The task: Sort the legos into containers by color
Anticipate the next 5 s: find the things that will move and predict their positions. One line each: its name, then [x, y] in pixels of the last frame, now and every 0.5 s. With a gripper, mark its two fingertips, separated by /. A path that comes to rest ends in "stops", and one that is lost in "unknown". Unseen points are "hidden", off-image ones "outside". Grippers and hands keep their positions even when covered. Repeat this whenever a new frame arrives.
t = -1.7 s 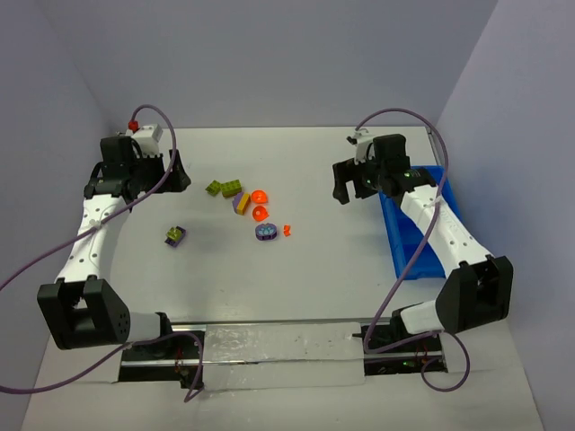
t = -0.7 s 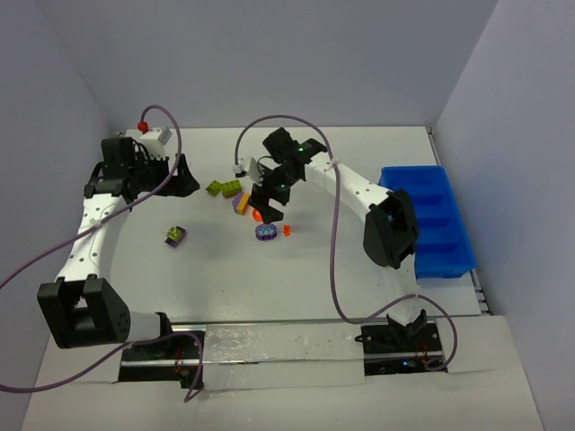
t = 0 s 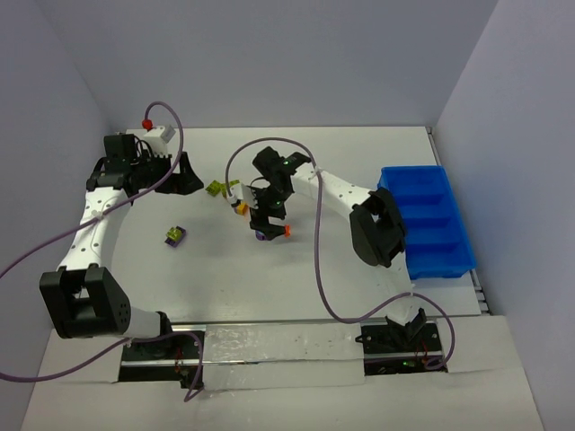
purple oval printed brick: [266, 232] [266, 232] [266, 232] [267, 233] [285, 219] [315, 186] hidden hidden hidden [416, 186] [417, 187]
robot's left gripper: [179, 182]/[203, 184] [180, 182]/[203, 184] [180, 183]/[203, 185] [180, 183]/[204, 185] [180, 182]/[203, 184] [178, 179]/[202, 182] [179, 180]/[202, 182] [179, 181]/[203, 183] [179, 181]/[203, 183] [171, 182]/[197, 185] [155, 220]/[178, 224]
robot's right gripper: [268, 240]/[264, 216] [268, 244]/[263, 222] [266, 240]/[263, 221] [267, 240]/[265, 228] [276, 234]/[274, 221] [357, 179]/[362, 167] [406, 179]/[413, 169] [413, 180]/[420, 170] [415, 184]/[423, 170] [406, 187]/[419, 165] [342, 167]/[361, 147]

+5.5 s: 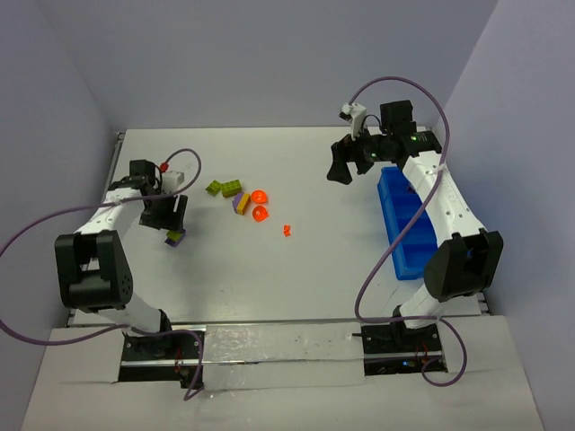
small green square brick: [174, 234] [179, 230] [183, 224] [225, 201] [246, 198] [249, 198] [233, 193] [222, 207] [217, 220] [219, 226] [222, 228]
flat purple plate: [175, 237] [180, 233] [186, 228] [231, 202] [253, 200] [256, 201] [284, 203] [361, 175] [408, 161] [408, 174] [404, 185]
robot's left gripper: [161, 228]/[182, 231] [168, 232]/[181, 234] [181, 223]/[189, 225] [236, 192]/[239, 197] [248, 195]/[249, 199] [249, 194]/[249, 199] [231, 184]/[233, 188] [215, 207]/[223, 211] [212, 217]/[220, 221] [214, 222]/[222, 225] [213, 206]/[232, 214]
robot's right gripper: [328, 176]/[346, 160] [328, 177]/[345, 161] [318, 180]/[333, 167] [268, 191]/[272, 177] [257, 199]/[257, 186] [255, 201]/[254, 195] [281, 207]/[282, 201] [386, 159]/[395, 157] [403, 164]/[413, 164] [403, 172]/[413, 172] [397, 176]/[414, 176]

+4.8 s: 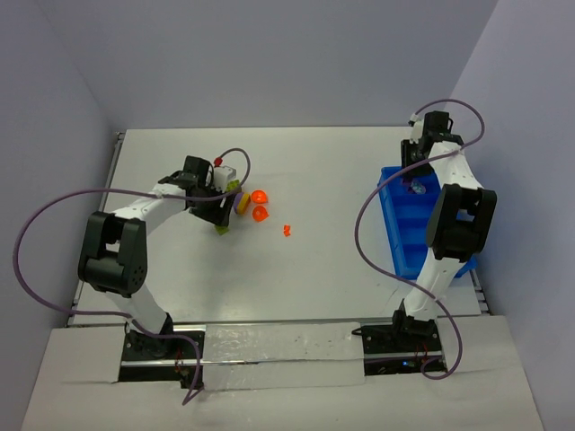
flat purple plate: [408, 181] [401, 188] [397, 191] [397, 191] [397, 191] [397, 191] [397, 191] [397, 191] hidden hidden hidden
long yellow-orange brick: [243, 204] [243, 204] [243, 204] [243, 204] [243, 204] [243, 204] [244, 197] [245, 191] [253, 206] [262, 224] [264, 223]
robot's left gripper: [210, 217]/[228, 224] [216, 182]/[235, 190] [224, 181]/[240, 186] [227, 201]/[245, 206] [229, 201]/[245, 205] [233, 203]/[246, 206] [233, 202]/[245, 206] [233, 180]/[240, 194] [248, 208]/[248, 225] [256, 215]/[255, 232] [259, 215]/[257, 231]
robot's right gripper: [402, 176]/[412, 176] [390, 173]/[411, 173] [365, 156]/[387, 153] [345, 165]/[366, 162] [344, 164]/[366, 162] [344, 164]/[365, 162] [339, 164]/[360, 162] [322, 166]/[338, 166] [282, 191]/[296, 189] [263, 211]/[276, 209] [258, 223]/[266, 223]

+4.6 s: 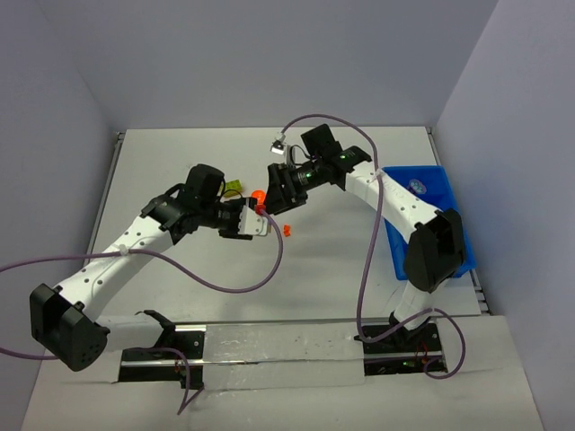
long yellow-orange brick: [262, 224] [264, 223] [265, 223] [265, 223] [267, 222] [274, 203] [284, 163] [273, 157] [270, 161] [270, 165] [272, 179]
curved purple brick: hidden hidden hidden hidden hidden [275, 197] [285, 156] [274, 149] [270, 153] [271, 157] [288, 142]
robot's left gripper: [257, 215]/[255, 232] [259, 215]/[257, 231] [259, 215]/[258, 232] [260, 214]/[259, 231] [261, 213]/[259, 230] [244, 195]/[253, 226] [249, 173]/[255, 177] [258, 160]/[259, 161] [265, 159]/[264, 161] [267, 162]/[266, 161] [269, 173]/[269, 173]
robot's right gripper: [260, 215]/[272, 213] [258, 223]/[265, 223] [258, 224]/[264, 224] [259, 221]/[265, 222] [260, 219]/[265, 220] [275, 203]/[280, 204] [290, 156]/[292, 157] [276, 155]/[276, 156] [274, 157]/[274, 159] [274, 162]/[274, 163] [285, 150]/[286, 152]

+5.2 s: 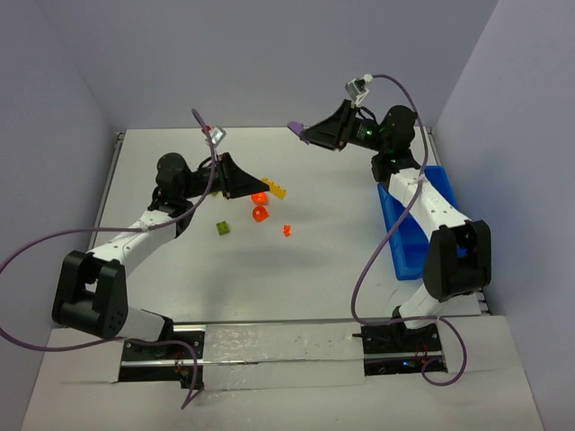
long yellow-orange brick: [273, 188] [251, 204] [233, 215] [239, 209] stops
curved purple brick: [298, 131] [348, 150] [394, 168] [411, 179] [412, 181] [406, 186] [405, 188] [405, 188] [405, 188] [405, 188] hidden
robot's left gripper: [268, 186]/[269, 185] [241, 187]/[250, 189] [227, 211]/[236, 214] [225, 204]/[243, 210] [222, 169]/[247, 177] [207, 167]/[231, 174] [215, 165]/[231, 178] [224, 175]/[235, 188] [228, 184]/[235, 192] stops
robot's right gripper: [299, 134]/[299, 136] [352, 132]/[359, 134] [391, 172]/[401, 171] [409, 182]/[419, 180] [408, 183]/[418, 181] [397, 181]/[420, 177] [364, 155]/[389, 148] [358, 163]/[383, 157] [356, 163]/[381, 157] [354, 164]/[378, 158] [351, 164]/[375, 158]

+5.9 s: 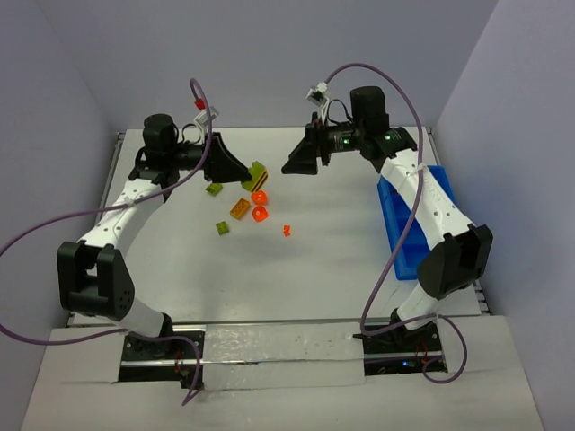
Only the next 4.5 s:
long green brick: [253, 175] [260, 176] [261, 176] [248, 164] [232, 159] [227, 164] [226, 163] [216, 163] [202, 161] [190, 159]
yellow and black striped brick: [260, 181] [265, 183] [266, 183] [295, 184] [374, 187] [420, 193] [420, 201] hidden hidden [404, 211]
robot's left gripper: [252, 173]/[252, 176] [259, 173]/[258, 177] [259, 173]/[258, 176] [241, 157]/[241, 160] [228, 160]/[232, 163] [222, 162]/[228, 165] [221, 162]/[227, 164] [219, 163]/[225, 165] [197, 159]/[204, 160] [180, 156]/[186, 155]
robot's right gripper: [281, 169]/[288, 158] [268, 179]/[271, 169] [267, 182]/[269, 177] [280, 198]/[281, 194] [401, 176]/[410, 175] [417, 199]/[428, 198] [415, 198]/[425, 198] [384, 180]/[410, 176] [269, 189]/[288, 178] [224, 200]/[251, 195]

